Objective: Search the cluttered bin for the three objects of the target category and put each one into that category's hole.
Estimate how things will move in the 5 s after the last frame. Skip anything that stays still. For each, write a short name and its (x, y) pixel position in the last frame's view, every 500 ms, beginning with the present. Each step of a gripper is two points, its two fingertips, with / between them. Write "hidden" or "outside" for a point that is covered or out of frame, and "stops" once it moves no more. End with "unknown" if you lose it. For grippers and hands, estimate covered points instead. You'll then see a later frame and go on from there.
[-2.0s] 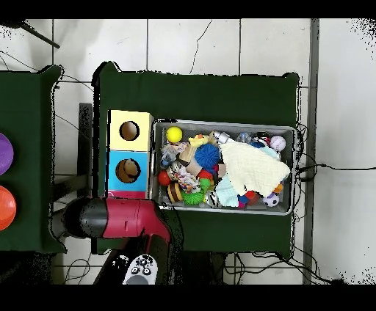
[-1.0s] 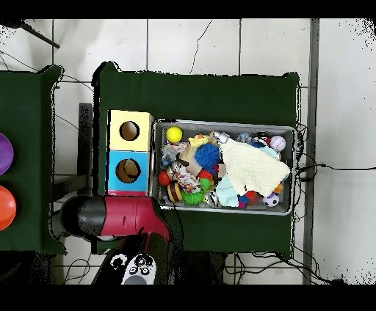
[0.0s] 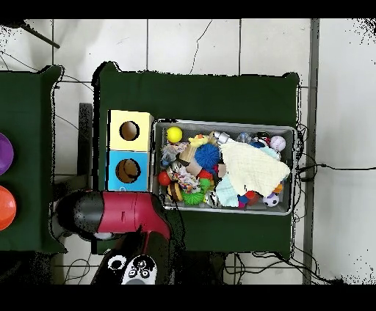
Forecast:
gripper: (130, 215)/(130, 215) (129, 215)/(129, 215) (127, 214)/(127, 214) (127, 216)/(127, 216) (125, 216)/(125, 216) (123, 216)/(123, 216) (122, 217)/(122, 217) (117, 216)/(117, 216) (114, 211)/(114, 211) (118, 210)/(118, 210) (124, 208)/(124, 208)

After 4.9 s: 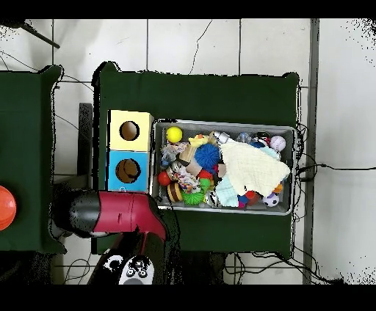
gripper: (123, 209)/(123, 209) (127, 199)/(127, 199) (129, 195)/(129, 195) (128, 201)/(128, 201) (126, 203)/(126, 203) (123, 207)/(123, 207) (121, 208)/(121, 208) (124, 209)/(124, 209) (129, 210)/(129, 210) (132, 205)/(132, 205) (135, 203)/(135, 203)

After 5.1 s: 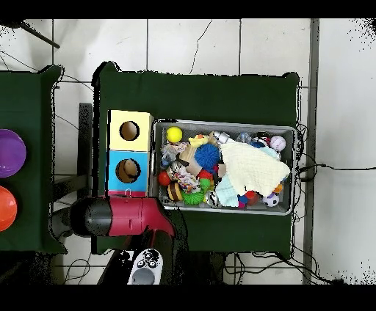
gripper: (135, 203)/(135, 203) (135, 203)/(135, 203) (135, 202)/(135, 202) (135, 202)/(135, 202) (135, 202)/(135, 202) (135, 202)/(135, 202) (135, 202)/(135, 202) (136, 203)/(136, 203) (149, 213)/(149, 213) (156, 220)/(156, 220) (153, 226)/(153, 226)

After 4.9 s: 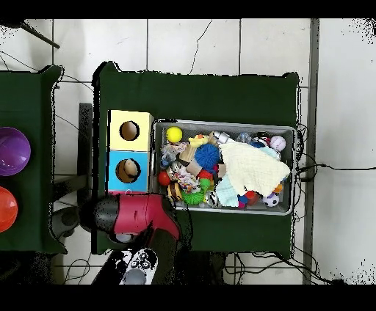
gripper: (154, 225)/(154, 225) (150, 224)/(150, 224) (151, 216)/(151, 216) (144, 214)/(144, 214) (138, 207)/(138, 207) (137, 203)/(137, 203) (137, 205)/(137, 205) (131, 212)/(131, 212) (123, 219)/(123, 219) (122, 219)/(122, 219) (128, 210)/(128, 210)

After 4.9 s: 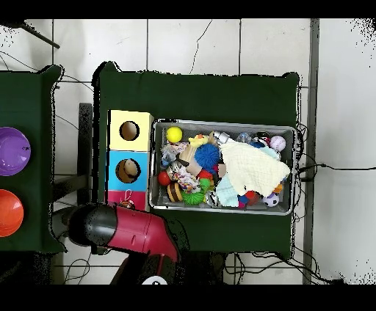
gripper: (126, 214)/(126, 214) (136, 200)/(136, 200) (139, 201)/(139, 201) (133, 206)/(133, 206) (127, 215)/(127, 215) (127, 216)/(127, 216) (127, 217)/(127, 217) (129, 218)/(129, 218) (127, 216)/(127, 216) (124, 217)/(124, 217) (121, 216)/(121, 216)

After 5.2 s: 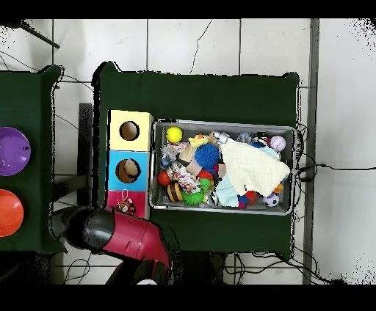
small striped toy with white loop: (125, 207) (126, 208) (126, 208) (126, 208) (125, 216) (122, 246) hidden hidden hidden hidden hidden
gripper: (122, 215)/(122, 215) (127, 215)/(127, 215) (128, 215)/(128, 215) (128, 215)/(128, 215) (123, 224)/(123, 224) (116, 244)/(116, 244) (133, 232)/(133, 232) (173, 192)/(173, 192) (200, 182)/(200, 182) (206, 182)/(206, 182) (200, 168)/(200, 168)

